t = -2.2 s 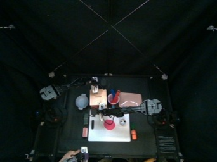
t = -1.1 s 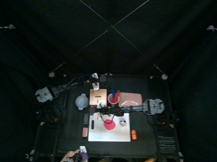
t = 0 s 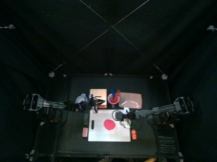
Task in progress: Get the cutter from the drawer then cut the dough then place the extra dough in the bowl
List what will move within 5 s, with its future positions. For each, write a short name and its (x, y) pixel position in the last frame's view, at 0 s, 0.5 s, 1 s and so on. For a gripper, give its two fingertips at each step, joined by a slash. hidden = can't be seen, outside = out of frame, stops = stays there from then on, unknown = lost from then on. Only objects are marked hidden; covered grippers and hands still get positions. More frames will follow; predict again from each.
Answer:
round metal cutter: (122, 122) (122, 122) (122, 122) (117, 123) (111, 124) stops
left gripper: (105, 101)/(105, 102) (106, 109)/(106, 110) (105, 111)/(105, 112) (101, 110)/(101, 111) (98, 110)/(98, 111) (97, 110)/(98, 111) (97, 110)/(98, 111) (97, 110)/(98, 111) (99, 113)/(100, 114) (102, 117)/(102, 118) (105, 121)/(105, 122)
right gripper: (121, 115)/(121, 121) (122, 118)/(123, 124) (121, 119)/(122, 124) (116, 120)/(116, 125) (110, 121)/(111, 125) (109, 121)/(110, 126) (109, 121)/(110, 126) (109, 120)/(110, 126) (110, 119)/(111, 125) (111, 118)/(112, 124) (112, 118)/(113, 122)

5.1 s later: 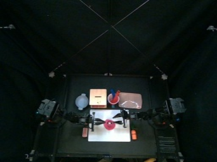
right gripper: (113, 118)/(114, 122) (113, 119)/(114, 124) (113, 121)/(114, 125) (111, 121)/(112, 125) (111, 122)/(112, 125) stops

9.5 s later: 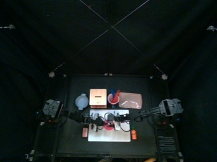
round metal cutter: (109, 124) (109, 124) (109, 124) (109, 124) (109, 124) (114, 120) (118, 120) (122, 121) stops
left gripper: (105, 123)/(105, 124) (105, 123)/(105, 124) (105, 123)/(105, 124) (105, 123)/(105, 124) (105, 123)/(105, 124) (106, 123)/(106, 124) (105, 123)/(105, 124) (103, 122)/(103, 123) (103, 122)/(103, 123) (103, 121)/(103, 122) (103, 120)/(103, 122)
right gripper: (108, 121)/(109, 126) (108, 121)/(109, 126) (108, 121)/(109, 126) (108, 121)/(109, 126) (108, 121)/(109, 126) (113, 117)/(113, 122) (117, 117)/(117, 122) (121, 118)/(121, 122) (120, 117)/(121, 123) (116, 117)/(117, 122) (114, 116)/(114, 121)

